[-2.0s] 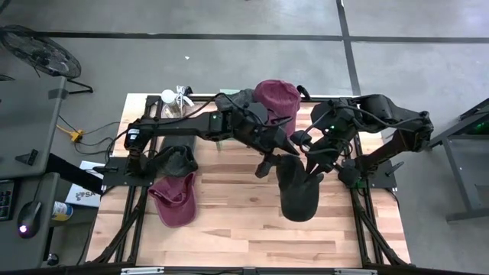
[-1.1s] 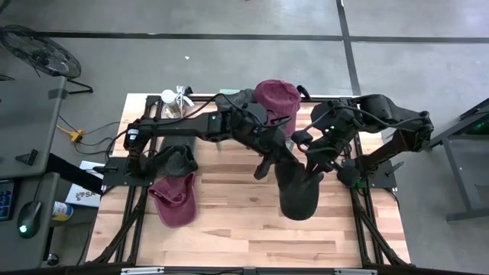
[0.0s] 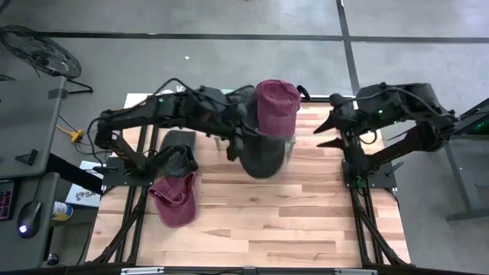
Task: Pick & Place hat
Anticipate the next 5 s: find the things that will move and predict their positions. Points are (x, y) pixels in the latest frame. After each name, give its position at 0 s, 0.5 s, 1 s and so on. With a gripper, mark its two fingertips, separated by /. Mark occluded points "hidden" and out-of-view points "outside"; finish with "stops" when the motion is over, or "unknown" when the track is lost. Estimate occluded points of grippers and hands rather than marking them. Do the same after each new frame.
black baseball cap: (261, 150) (241, 130) (227, 112) (229, 109) (233, 108) stops
robot's left gripper: (259, 136)/(259, 137) (235, 112)/(235, 112) (223, 95)/(224, 95) (224, 91)/(224, 91) (230, 89)/(230, 90) (232, 88)/(232, 88) (233, 84)/(234, 85) (231, 79)/(233, 82) (231, 73)/(235, 81) (217, 75)/(222, 83) (195, 109)/(203, 115)
robot's right gripper: (316, 147)/(313, 135) (314, 131)/(315, 119) (313, 121)/(316, 111) (313, 116)/(317, 107) (311, 117)/(315, 107) (312, 116)/(316, 106) (312, 116)/(316, 106) (312, 116)/(316, 106) (311, 118)/(315, 108) stops

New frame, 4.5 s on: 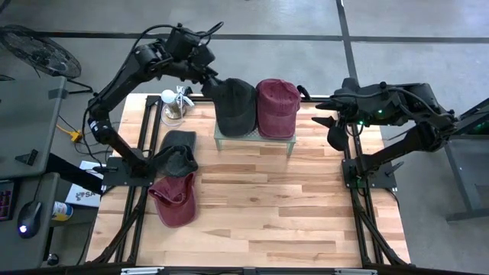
maroon baseball cap: (174, 199) (174, 199) (174, 199) (174, 199) (175, 199) (175, 199) (196, 195) (230, 190) (261, 178) (271, 147) (271, 141)
robot's left gripper: (217, 75)/(222, 83) (195, 109)/(203, 115) (190, 160)/(200, 164) (191, 195)/(201, 194) (189, 202)/(199, 202) (191, 205)/(200, 205) (192, 211)/(193, 211) (220, 211)/(220, 211) (243, 203)/(243, 203) (244, 176)/(244, 177) (244, 172)/(244, 173)
robot's right gripper: (311, 119)/(315, 109) (312, 120)/(314, 109) (312, 118)/(315, 107) (312, 118)/(315, 107) (312, 118)/(315, 107) (312, 118)/(315, 107) (312, 118)/(315, 107) (312, 122)/(314, 111) (312, 134)/(311, 123) (311, 140)/(308, 128) (310, 144)/(306, 132)

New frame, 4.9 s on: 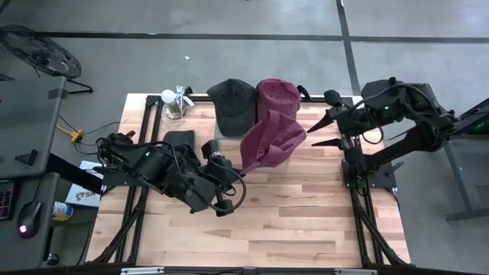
maroon baseball cap: (271, 141) (272, 141) (272, 141) (304, 145) (282, 139) (286, 120) (273, 110) (275, 108) stops
robot's left gripper: (244, 172)/(244, 173) (244, 172)/(244, 173) (244, 172)/(245, 173) (244, 165)/(247, 174) (224, 125)/(232, 135) (206, 98)/(214, 108) (197, 88)/(205, 97) stops
robot's right gripper: (311, 145)/(307, 133) (303, 146)/(299, 135) (303, 143)/(302, 141) (302, 139)/(302, 138) (300, 123)/(300, 122) (290, 108)/(290, 107) (281, 100)/(282, 99) (284, 93)/(284, 92) (288, 87)/(288, 86) (287, 85)/(287, 84) (280, 83)/(280, 82)

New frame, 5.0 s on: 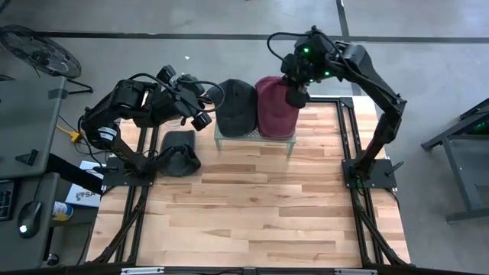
robot's left gripper: (199, 85)/(206, 94) (199, 85)/(206, 94) (199, 85)/(206, 94) (204, 92)/(211, 100) (223, 115)/(230, 122) (230, 153)/(237, 160) (207, 179)/(215, 182) (199, 167)/(207, 167) (192, 163)/(200, 163) stops
robot's right gripper: (280, 83)/(280, 82) (278, 76)/(279, 71) (274, 73)/(279, 62) (290, 58)/(297, 46) (322, 59)/(329, 46) (326, 66)/(333, 53) (323, 68)/(329, 55) stops

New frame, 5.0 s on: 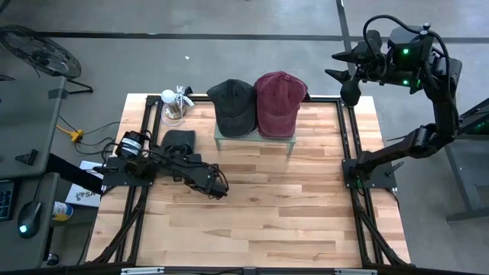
black baseball cap: (178, 154) (179, 155) (195, 181) (219, 186) (245, 178) (259, 176) (262, 179) (252, 192) (248, 192) (249, 189) (252, 194)
robot's left gripper: (191, 166)/(198, 165) (195, 168)/(196, 168) (207, 190)/(207, 190) (224, 193)/(224, 193) (250, 175)/(250, 175) (259, 176)/(259, 176) (258, 184)/(258, 184) (254, 189)/(254, 189) (251, 189)/(251, 189) (252, 186)/(252, 186) (254, 178)/(254, 178)
robot's right gripper: (324, 71)/(330, 58) (324, 71)/(330, 59) (322, 78)/(327, 64) (322, 84)/(325, 70) (322, 94)/(323, 81) (315, 115)/(311, 103) (300, 137)/(291, 125) (277, 155)/(266, 144) (268, 166)/(256, 156) (267, 167)/(255, 157) (268, 172)/(260, 165)

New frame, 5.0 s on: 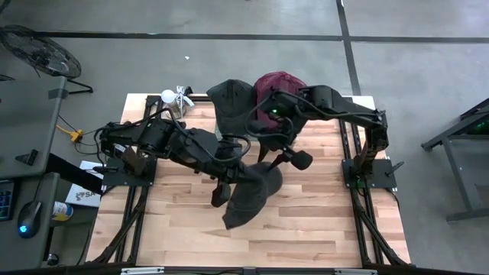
black baseball cap: (252, 194) (233, 178) (235, 174) (230, 153) (225, 132) (221, 112) (220, 110) (219, 112) (219, 114) (218, 122) (217, 130)
robot's left gripper: (254, 178)/(254, 178) (254, 178)/(254, 178) (254, 170)/(255, 174) (237, 141)/(239, 155) (219, 127)/(221, 142) (194, 111)/(196, 126) (191, 109)/(192, 124) (199, 113)/(200, 128) (198, 118)/(198, 122) (197, 118)/(198, 122) (202, 100)/(202, 103)
robot's right gripper: (268, 172)/(260, 165) (267, 168)/(266, 168) (266, 169)/(266, 168) (265, 162)/(265, 162) (259, 143)/(259, 143) (256, 125)/(256, 125) (255, 123)/(255, 123) (254, 127)/(254, 127) (255, 127)/(255, 127) (255, 126)/(255, 122) (266, 112)/(267, 103)

